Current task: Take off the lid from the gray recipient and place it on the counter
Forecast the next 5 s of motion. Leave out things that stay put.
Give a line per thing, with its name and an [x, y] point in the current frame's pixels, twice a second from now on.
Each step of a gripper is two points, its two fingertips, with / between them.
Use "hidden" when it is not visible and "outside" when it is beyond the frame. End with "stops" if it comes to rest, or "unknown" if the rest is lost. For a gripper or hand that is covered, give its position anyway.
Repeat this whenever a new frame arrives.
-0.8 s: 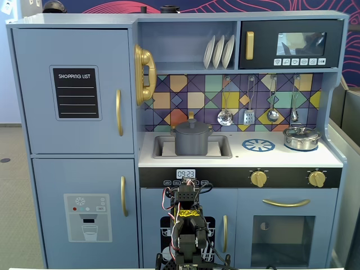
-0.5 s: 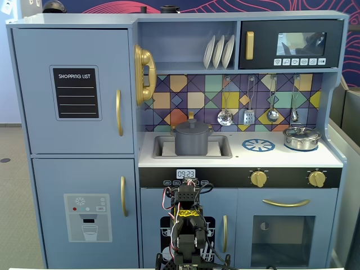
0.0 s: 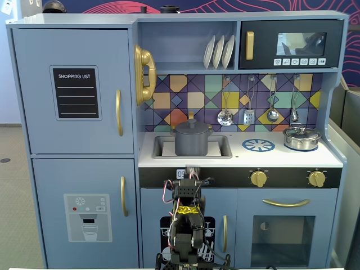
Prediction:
gray pot lid: [192, 127] [192, 127] [192, 127] [192, 127] [192, 127] [192, 127] [192, 123] [223, 120] [248, 131] [254, 146] [254, 152]
black robot gripper: [195, 187]/[191, 187] [196, 153]/[188, 153] [199, 131]/[188, 131] [202, 126]/[189, 126] [200, 124]/[188, 124] [197, 123]/[188, 123] [195, 119]/[188, 119] [225, 116]/[218, 115] [250, 127]/[244, 126] [256, 142]/[250, 141] [258, 148]/[251, 146]

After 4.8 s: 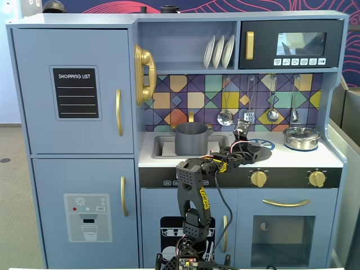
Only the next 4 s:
black robot gripper: [257, 148]/[251, 146] [260, 149]/[250, 147] [263, 150]/[252, 147] [258, 149]/[246, 146] [233, 143]/[224, 141] [209, 137]/[202, 136] [203, 159]/[197, 158] [196, 180]/[192, 180] [191, 198]/[187, 198]

